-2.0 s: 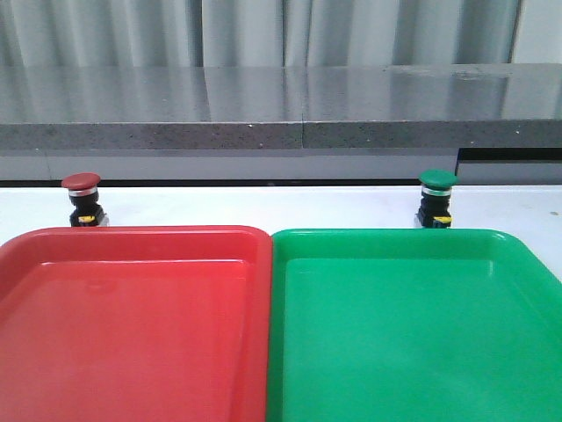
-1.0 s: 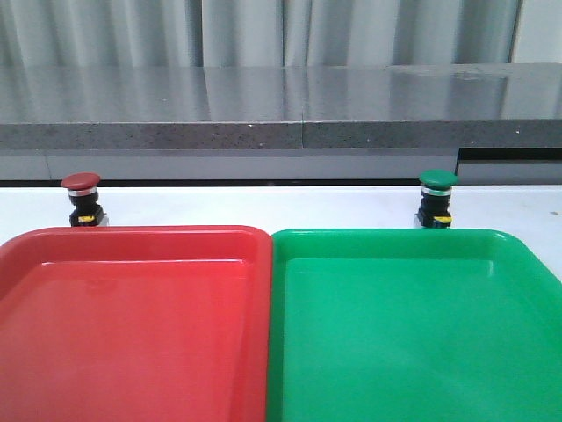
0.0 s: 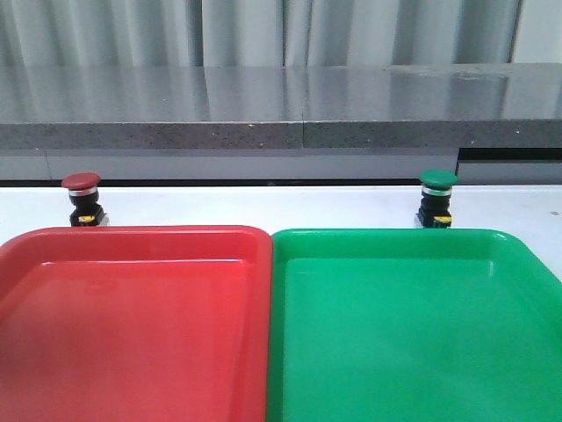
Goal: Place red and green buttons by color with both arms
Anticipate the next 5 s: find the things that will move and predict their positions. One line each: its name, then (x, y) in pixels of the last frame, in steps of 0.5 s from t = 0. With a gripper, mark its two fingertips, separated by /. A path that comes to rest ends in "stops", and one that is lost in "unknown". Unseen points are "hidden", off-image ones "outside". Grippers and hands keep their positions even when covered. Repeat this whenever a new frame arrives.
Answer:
red push button: (85, 206) (85, 206) (85, 206) (85, 206) (82, 185) (99, 148) (100, 227) (99, 264) (103, 266) stops
robot's left gripper: outside (57, 131)/(120, 125) (92, 201)/(148, 197) (105, 217)/(139, 215) (108, 195)/(133, 193) (130, 149)/(158, 145) (130, 240)/(160, 236) (130, 265)/(160, 261) (126, 276)/(169, 271) (114, 244)/(183, 232) (36, 69)/(108, 48)

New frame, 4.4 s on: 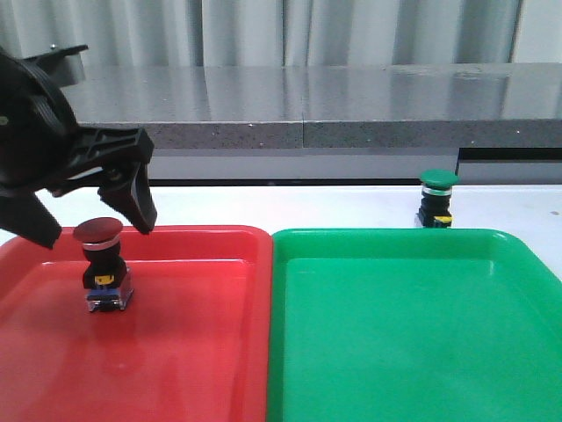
robot's left gripper: (115, 267)/(184, 255) (75, 96)/(145, 77) outside outside outside outside outside outside outside stops

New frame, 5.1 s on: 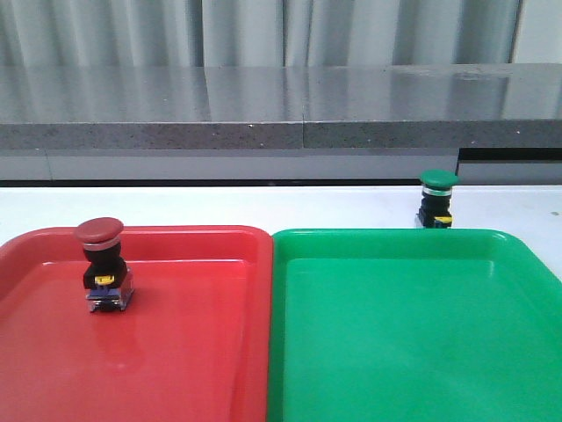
green push button: (436, 203) (436, 203) (436, 203) (436, 203) (436, 203) (436, 203) (436, 203) (436, 203) (437, 200) (436, 194) (439, 215)
robot's right gripper: outside outside outside outside outside (514, 59)/outside (453, 137)/(501, 142) (437, 181)/(483, 184) (445, 193)/(476, 195) (442, 128)/(473, 131) (451, 117)/(487, 122)

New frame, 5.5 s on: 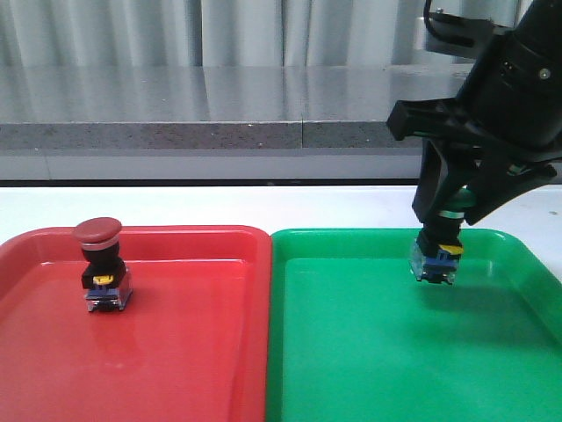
green push button: (442, 236) (438, 252) (436, 265) stops
robot's right gripper: (442, 212)/(481, 216) (440, 233)/(480, 237) (436, 244)/(476, 248) (427, 234)/(488, 240) (481, 28)/(548, 39) outside outside outside outside outside outside

